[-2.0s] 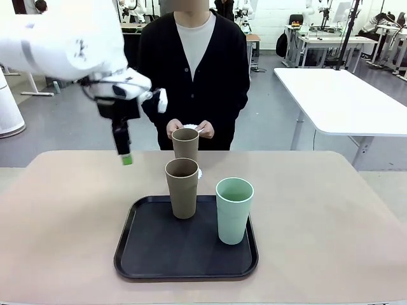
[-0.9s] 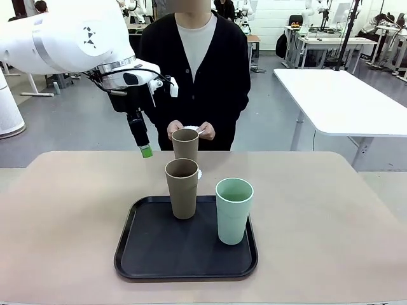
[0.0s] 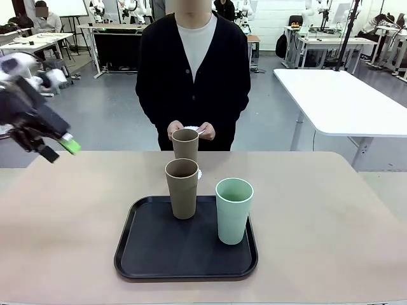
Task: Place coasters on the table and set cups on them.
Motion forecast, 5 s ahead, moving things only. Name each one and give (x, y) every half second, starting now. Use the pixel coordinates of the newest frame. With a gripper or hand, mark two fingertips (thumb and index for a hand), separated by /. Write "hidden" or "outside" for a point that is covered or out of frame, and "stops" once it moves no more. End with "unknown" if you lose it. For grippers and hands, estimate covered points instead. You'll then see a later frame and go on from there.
white scalloped coaster: (189, 131) (189, 131) (189, 131) (189, 131) hidden (135, 142) (99, 166) (77, 180) stops
hand on the left: (182, 128)/(182, 133) (182, 128)/(182, 133) (182, 128)/(182, 133) (182, 128)/(182, 133) (177, 131)/(177, 136) (127, 138)/(123, 143) (95, 162)/(84, 161) (103, 157)/(94, 159) (177, 131)/(176, 136) (174, 133)/(174, 137) (173, 133)/(174, 138)
hand on the right: (196, 131)/(198, 135) (196, 131)/(198, 135) (197, 131)/(198, 135) (198, 131)/(198, 135) (197, 131)/(198, 135) (199, 132)/(200, 136) (198, 131)/(199, 135) (197, 131)/(198, 135) (191, 131)/(192, 136) (187, 132)/(189, 137) (187, 132)/(189, 137)
robot's left gripper: (80, 155)/(60, 161) (2, 135)/(19, 155) outside outside outside outside outside outside outside outside (8, 110)/(27, 119)

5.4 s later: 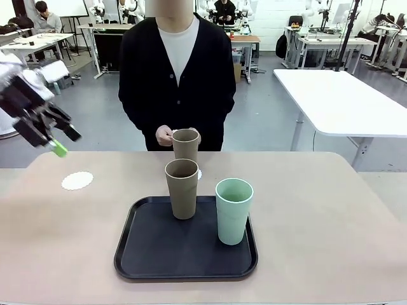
white scalloped coaster: (182, 134) (185, 132) (188, 131) (191, 130) stops
hand on the left: (173, 133)/(174, 138) (178, 131)/(178, 135) (182, 129)/(181, 133) (186, 127)/(184, 132) stops
hand on the right: (187, 132)/(189, 137) (190, 131)/(192, 136) (193, 130)/(195, 134) (196, 130)/(198, 133) stops
robot's left gripper: (60, 148)/(74, 135) (97, 180)/(108, 158) (106, 184)/(116, 163) (109, 186)/(119, 164) (141, 183)/(152, 161) (137, 198)/(148, 179) (154, 204)/(164, 182) (161, 203)/(170, 181) (161, 203)/(170, 181) (162, 201)/(169, 179) (165, 202)/(172, 182)

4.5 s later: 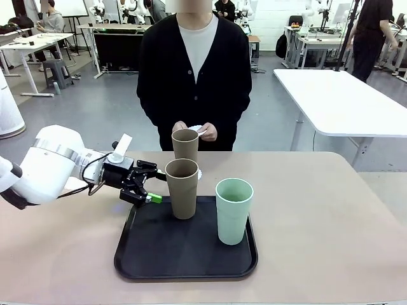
brown cup: (182, 188) (182, 188) (182, 188) (182, 188) (182, 188) (182, 188) (185, 189) (188, 191) (188, 189) (159, 161) (123, 126)
robot's left gripper: (162, 201)/(169, 179) (165, 202)/(172, 182) (167, 206)/(174, 185) (168, 203)/(175, 183) (171, 200)/(178, 180) (175, 203)/(181, 183) (183, 208)/(190, 187) (199, 207)/(202, 198) (198, 209)/(202, 196) (165, 170)/(172, 152) (130, 139)/(138, 121)

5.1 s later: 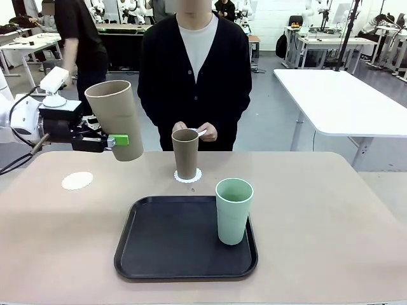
brown cup: (116, 119) (91, 116) (65, 112) (40, 109) (47, 123) (59, 132) (57, 133) (59, 139) (62, 145) (64, 150) (65, 155)
robot's left gripper: (130, 140)/(137, 123) (131, 140)/(138, 123) (95, 126)/(100, 111) (57, 123)/(59, 111) (61, 137)/(61, 126) (72, 145)/(72, 133) (69, 145)/(69, 133) (70, 148)/(71, 137) (70, 156)/(72, 145) (76, 164)/(79, 152) (76, 171)/(79, 157)

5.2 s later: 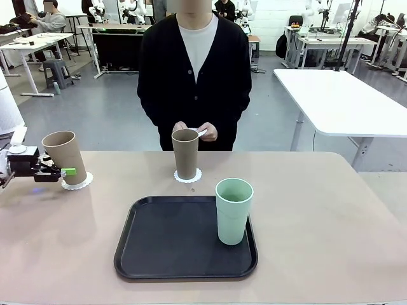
robot's left gripper: (76, 171)/(80, 157) (78, 174)/(81, 160) (76, 175)/(81, 159) (76, 176)/(80, 160) (75, 176)/(80, 159) (72, 178)/(77, 161) (66, 178)/(71, 161) (60, 179)/(66, 162) (46, 183)/(52, 165) (23, 171)/(31, 150) (14, 167)/(26, 144)

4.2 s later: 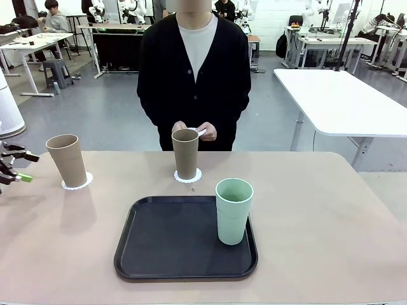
robot's left gripper: (33, 179)/(40, 160) (20, 168)/(29, 147) (2, 167)/(17, 142) outside (23, 157)/(23, 134) (27, 153)/(20, 134) (31, 153)/(25, 133) (30, 153)/(24, 133) (30, 154)/(22, 135) (14, 182)/outside outside

